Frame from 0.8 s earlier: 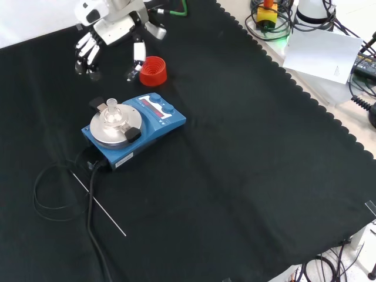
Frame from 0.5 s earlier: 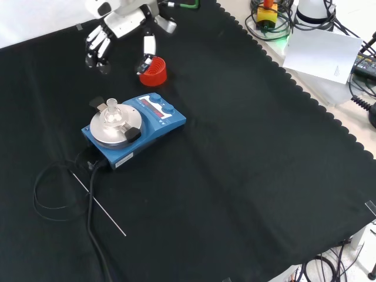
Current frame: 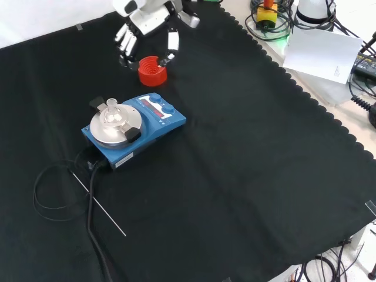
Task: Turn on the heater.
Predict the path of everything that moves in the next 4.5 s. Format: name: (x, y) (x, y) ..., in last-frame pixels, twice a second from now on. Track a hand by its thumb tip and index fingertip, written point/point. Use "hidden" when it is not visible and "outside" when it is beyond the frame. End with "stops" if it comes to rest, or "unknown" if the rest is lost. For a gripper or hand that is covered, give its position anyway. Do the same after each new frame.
white five-fingered robot hand: (160, 65)/(133, 68) (180, 72)/(157, 74) (186, 78)/(162, 85) (190, 84)/(165, 94) (191, 87)/(165, 99) (190, 90)/(165, 102) (189, 91)/(165, 104) stops

